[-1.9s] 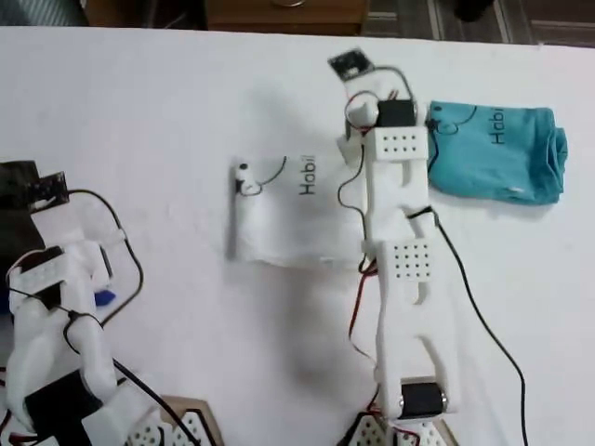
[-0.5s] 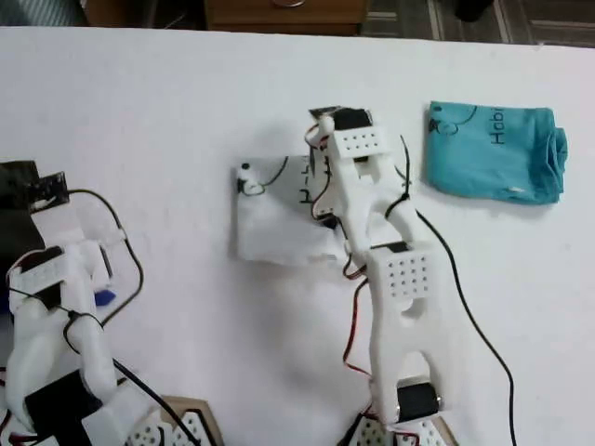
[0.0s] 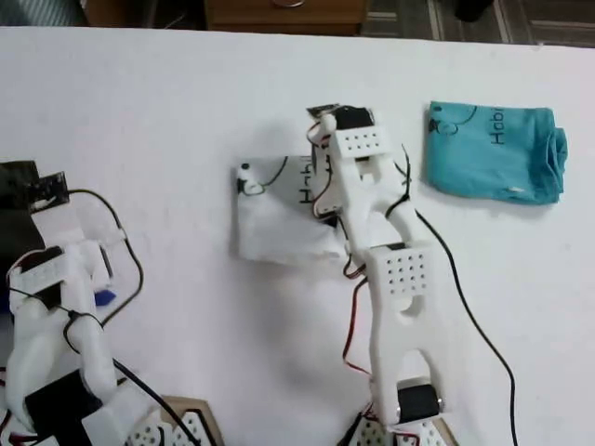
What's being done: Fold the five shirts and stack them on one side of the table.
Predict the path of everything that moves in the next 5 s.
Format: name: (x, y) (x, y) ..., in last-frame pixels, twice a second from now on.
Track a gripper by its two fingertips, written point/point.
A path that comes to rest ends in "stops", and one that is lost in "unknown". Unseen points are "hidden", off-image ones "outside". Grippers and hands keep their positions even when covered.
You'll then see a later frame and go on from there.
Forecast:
white folded shirt: (304, 211) (307, 203) (414, 157) (481, 132) (488, 140) (496, 148) stops
right gripper: (347, 222)/(355, 219) (357, 206)/(365, 204) (461, 156)/(470, 157) (528, 129)/(537, 132) (539, 137)/(548, 140) (549, 145)/(559, 149) (547, 146)/(561, 153) (546, 148)/(563, 156) (542, 157)/(564, 168) (538, 170)/(564, 184) (558, 147)/(584, 161)

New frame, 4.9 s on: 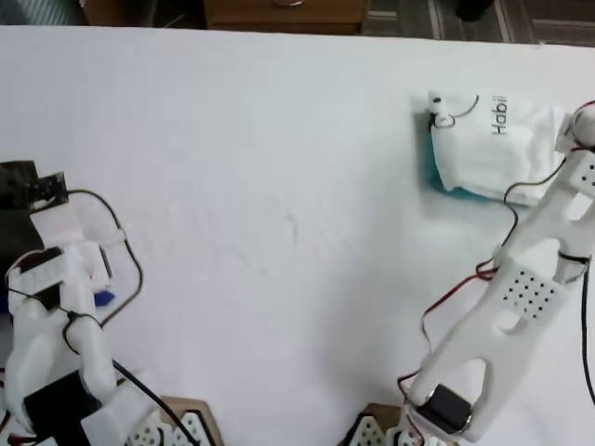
dark olive printed shirt: (17, 219) (17, 219) (17, 219) (17, 219) (17, 219) (17, 219) (17, 219) (17, 219) (18, 217) (53, 214) (111, 213)
right gripper: (561, 152)/(586, 167) (549, 124)/(576, 136) (476, 203)/(500, 210) (417, 268)/(437, 269) (396, 294)/(411, 291) stops

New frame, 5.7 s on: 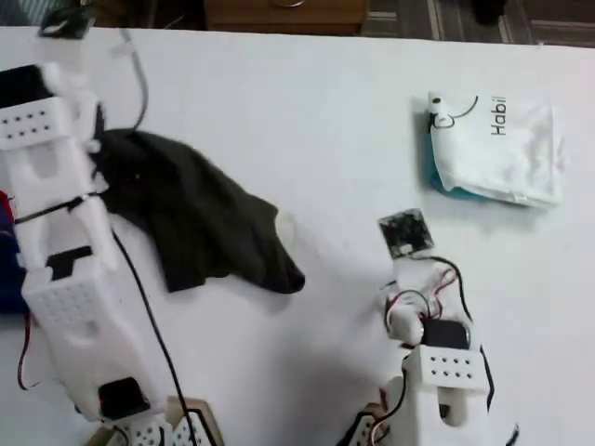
dark olive printed shirt: (192, 210) (191, 211) (191, 211) (202, 205) (255, 183) (284, 179) stops
left gripper: (99, 137)/(90, 140) (77, 131)/(51, 140) (63, 128)/(28, 139) outside outside outside outside outside outside outside outside
right gripper: (390, 294)/(409, 289) (311, 287)/(340, 270) (270, 279)/(297, 261) (300, 245)/(309, 239) (366, 147)/(380, 142) (360, 171)/(393, 160) (258, 241)/(286, 226) (231, 272)/(257, 256) (234, 267)/(255, 254) (245, 243)/(256, 238) (262, 236)/(283, 225)

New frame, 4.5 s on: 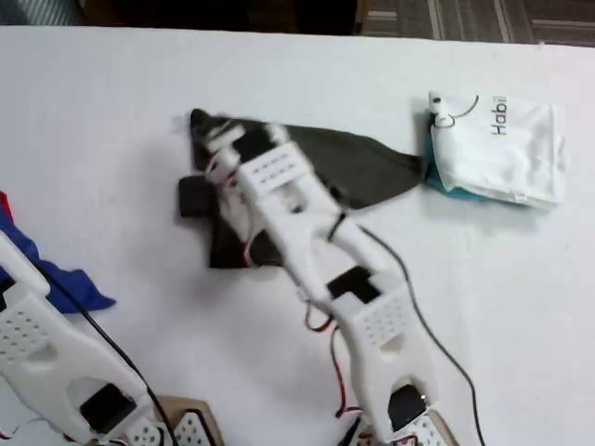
right gripper: (245, 243)/(256, 238) (262, 236)/(283, 225) (237, 255)/(263, 243) (219, 269)/(243, 256) (227, 270)/(237, 264) (255, 241)/(264, 236) (244, 248)/(264, 238) (233, 255)/(258, 242) (225, 268)/(247, 254) (217, 276)/(240, 261) (208, 284)/(233, 269)

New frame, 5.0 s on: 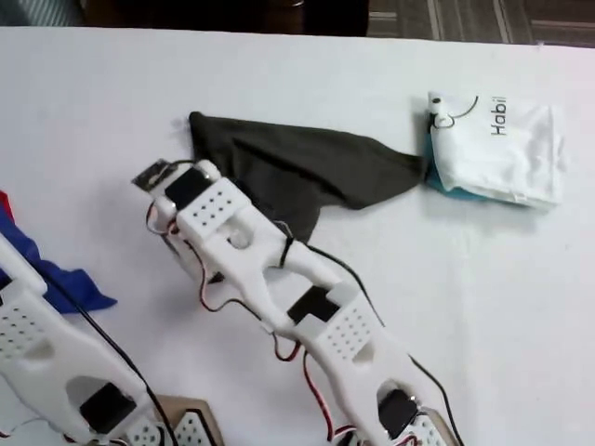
dark olive printed shirt: (284, 184) (284, 183) (284, 182) (287, 179) (299, 183) (317, 197) (332, 208) (335, 210) (335, 211) (335, 209) (338, 200)
left gripper: outside outside outside outside outside (73, 144)/(51, 151) (210, 169)/(177, 162) (248, 185)/(215, 173) (261, 190)/(231, 179) (256, 185)/(237, 178) (242, 165)/(234, 161)
right gripper: (208, 284)/(233, 269) (221, 276)/(237, 266) (234, 265)/(244, 259) (260, 240)/(269, 235) (330, 221)/(339, 216) (412, 238)/(420, 232) (448, 258)/(456, 252) (456, 262)/(463, 256) (452, 268)/(459, 262) (453, 256)/(461, 250) (460, 223)/(469, 219)

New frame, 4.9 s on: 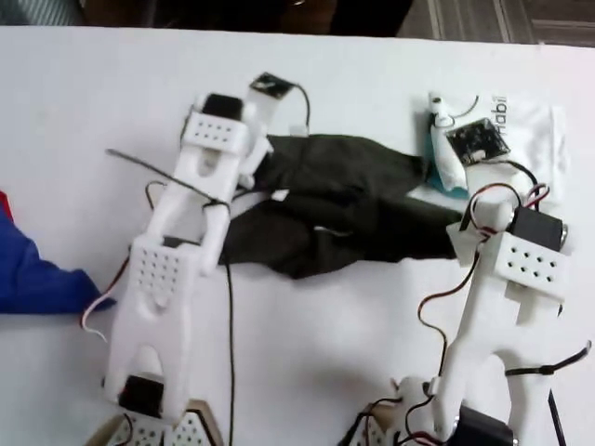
dark olive printed shirt: (335, 206) (353, 177) (347, 155) (342, 134) (332, 165) (321, 231) (311, 290) (317, 237) (297, 216) stops
left gripper: (247, 180)/(239, 177) (221, 105)/(212, 101) (174, 87)/(164, 83) (127, 69)/(115, 65) (94, 101)/(81, 97) (71, 166)/(57, 164) (55, 219)/(40, 216) (115, 146)/(102, 143) (168, 98)/(158, 98) (185, 116)/(176, 114) (188, 119)/(178, 117)
right gripper: (455, 242)/(463, 237) (483, 149)/(494, 146) (508, 102)/(520, 101) (532, 56)/(547, 55) (544, 93)/(560, 93) (548, 186)/(563, 187) (545, 258)/(560, 260) (490, 120)/(505, 118) (404, 115)/(415, 111) (377, 129)/(387, 125) (375, 128)/(384, 125)

